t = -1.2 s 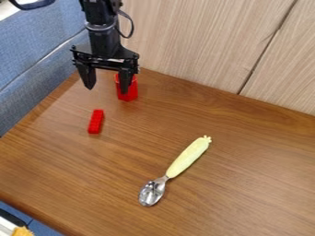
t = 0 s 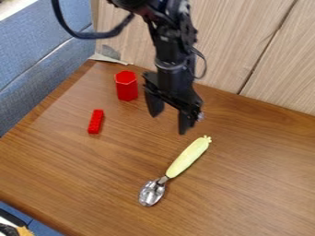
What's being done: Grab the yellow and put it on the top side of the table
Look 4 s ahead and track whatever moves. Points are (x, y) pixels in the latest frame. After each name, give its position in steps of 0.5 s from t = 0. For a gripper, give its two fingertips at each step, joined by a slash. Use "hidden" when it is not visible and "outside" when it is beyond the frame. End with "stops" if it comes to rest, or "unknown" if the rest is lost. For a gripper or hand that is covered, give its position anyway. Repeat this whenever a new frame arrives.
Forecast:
spoon with yellow handle: (175, 170) (175, 170) (175, 170) (175, 167) (182, 155) (203, 129) (219, 109) (218, 105) (215, 107)
black robot gripper: (154, 117)/(182, 134) (166, 134)/(189, 152) (178, 151)/(196, 170) (179, 150)/(195, 165) (181, 138)/(198, 147) (187, 113)/(207, 112) (196, 101)/(212, 95) (197, 102)/(209, 94) (193, 105)/(206, 97)

